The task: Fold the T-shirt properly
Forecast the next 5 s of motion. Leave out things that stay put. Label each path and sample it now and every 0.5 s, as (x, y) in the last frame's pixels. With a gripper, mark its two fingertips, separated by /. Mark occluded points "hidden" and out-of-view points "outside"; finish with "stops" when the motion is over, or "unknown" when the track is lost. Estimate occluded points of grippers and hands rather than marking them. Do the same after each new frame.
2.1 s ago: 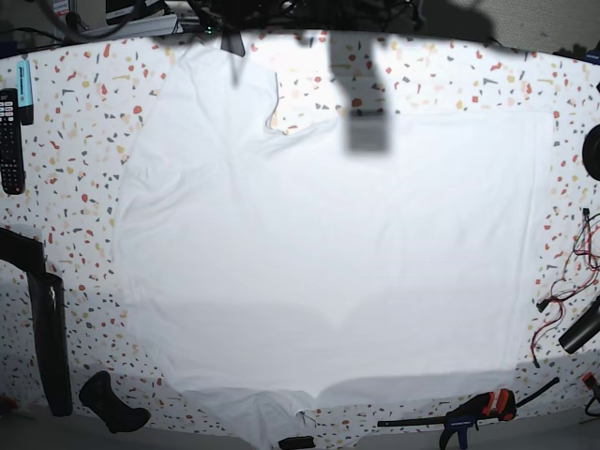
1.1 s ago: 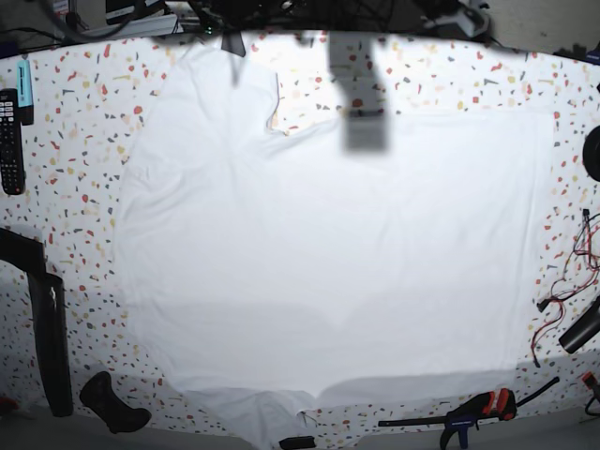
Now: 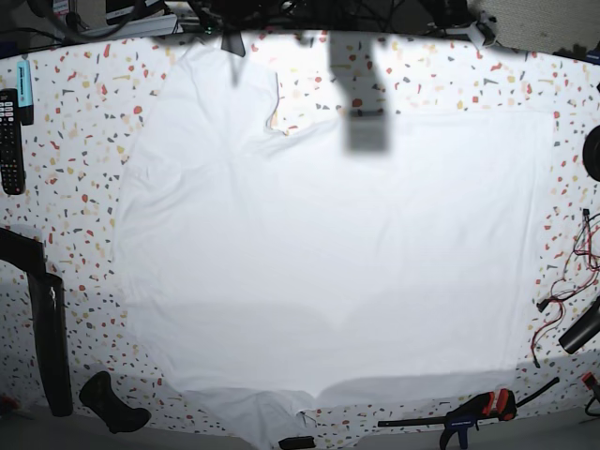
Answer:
robot's left gripper: (481, 93)/(457, 104) (481, 93)/(457, 104) (509, 46)/(487, 57) outside/(484, 3) outside outside outside outside outside outside outside
robot's right gripper: (295, 15)/(282, 16) (295, 15)/(282, 16) (295, 15)/(282, 16) (295, 15)/(282, 16) (295, 15)/(282, 16) (295, 15)/(282, 16) (295, 15)/(282, 16) (295, 15)/(282, 15) (295, 31)/(282, 32) (269, 29)/(255, 32) (255, 34)/(241, 38)

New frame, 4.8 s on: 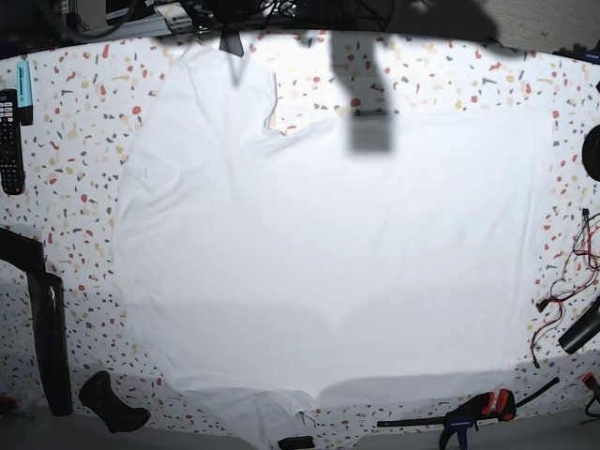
robot's right gripper: (257, 32)/(243, 36) (246, 31)/(233, 37) (218, 48)/(204, 52) (236, 27)/(222, 32) (230, 7)/(216, 11) outside/(216, 0) outside outside outside outside outside

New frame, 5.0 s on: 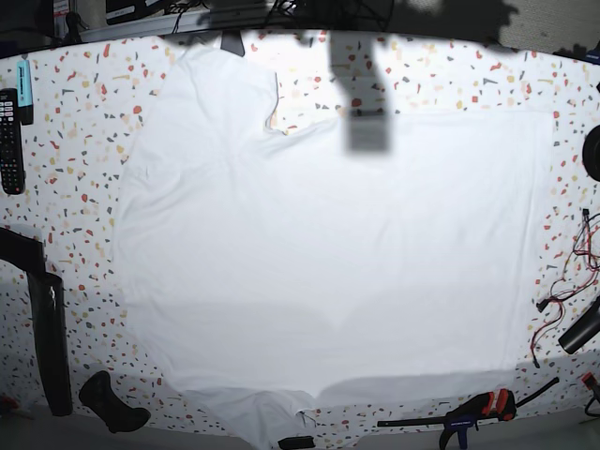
robot's left gripper: outside (512, 16)/(479, 3) (492, 82)/(456, 59) (494, 88)/(457, 62) (521, 116)/(489, 85) (541, 119)/(511, 81) (534, 126)/(515, 90) (541, 142)/(524, 108) (534, 139)/(518, 105) (518, 148)/(509, 129) (514, 135)/(514, 134)
robot's right gripper: outside (201, 9)/(183, 26) (181, 86)/(166, 109) (171, 107)/(156, 129) (137, 95)/(124, 118) (148, 92)/(131, 120) (149, 91)/(132, 120) (169, 82)/(151, 111) (169, 82)/(151, 112) (169, 82)/(151, 112) (167, 64)/(150, 93)

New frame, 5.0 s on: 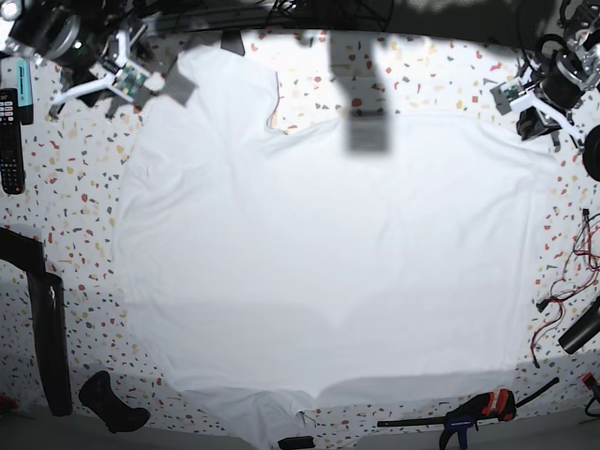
white T-shirt: (317, 251) (317, 251) (317, 251) (317, 251) (317, 252) (318, 255) (319, 263) (319, 274) (320, 289) (324, 299) (326, 305)
robot's left gripper: (514, 135)/(514, 134) (514, 135)/(513, 134) (513, 135)/(513, 134) (513, 135)/(513, 134) (513, 136)/(513, 135) (507, 146)/(506, 145) (495, 189)/(495, 188) (504, 217)/(504, 217) (515, 237)/(515, 237) (525, 252)/(525, 252) (517, 279)/(517, 279)
robot's right gripper: (167, 64)/(150, 93) (211, 26)/(203, 55) (215, 36)/(208, 64) (220, 36)/(212, 62) (208, 56)/(207, 58) (206, 113)/(205, 115) (246, 223)/(244, 225) (245, 278)/(243, 279) (229, 301)/(228, 302) (228, 332)/(227, 333) (226, 357)/(225, 358)

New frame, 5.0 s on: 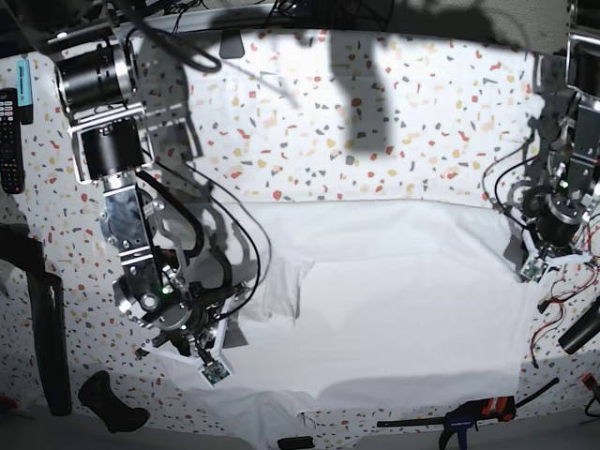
white T-shirt: (326, 305) (329, 308) (329, 310) (326, 312) (325, 312) (325, 312) (325, 312) (325, 312) (324, 311) (318, 296) (311, 260)
robot's left gripper: (517, 279)/(517, 279) (523, 276)/(522, 275) (515, 284)/(515, 283) (512, 294)/(511, 294) (511, 293)/(511, 293) (543, 315)/(528, 307) (517, 306)/(501, 302) (486, 266)/(470, 262) (493, 253)/(478, 249) (480, 228)/(466, 223) (468, 175)/(454, 168)
robot's right gripper: (226, 357)/(225, 358) (236, 365)/(235, 366) (189, 351)/(188, 351) (197, 365)/(195, 366) (208, 379)/(181, 388) (217, 379)/(189, 385) (223, 337)/(197, 344) (233, 289)/(208, 297) (230, 261)/(206, 269) (221, 235)/(196, 245) (201, 188)/(177, 199)

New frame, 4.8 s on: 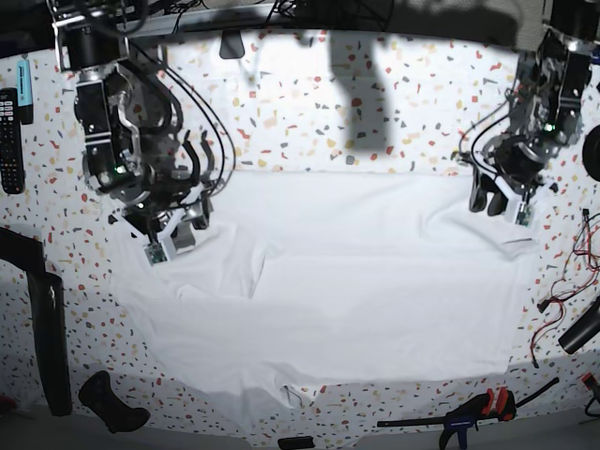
white T-shirt: (310, 279) (311, 230) (310, 190) (297, 181) (296, 174) (287, 166) (280, 160) (282, 164) (285, 169) (286, 168) (292, 166)
robot's left gripper: (470, 201)/(456, 195) (462, 136)/(447, 128) (459, 88)/(444, 78) (465, 81)/(451, 70) (464, 73)/(449, 60) (485, 97)/(470, 86) (490, 111)/(475, 99) (504, 125)/(489, 116) (504, 130)/(489, 121) (501, 120)/(486, 112) (503, 103)/(488, 95)
robot's right gripper: (202, 209)/(178, 219) (213, 137)/(189, 151) (208, 80)/(184, 96) (172, 85)/(147, 99) (166, 85)/(141, 100) (161, 81)/(136, 96) (152, 129)/(121, 145) (148, 151)/(117, 168) (147, 160)/(116, 176) (146, 167)/(114, 183) (146, 167)/(114, 183)

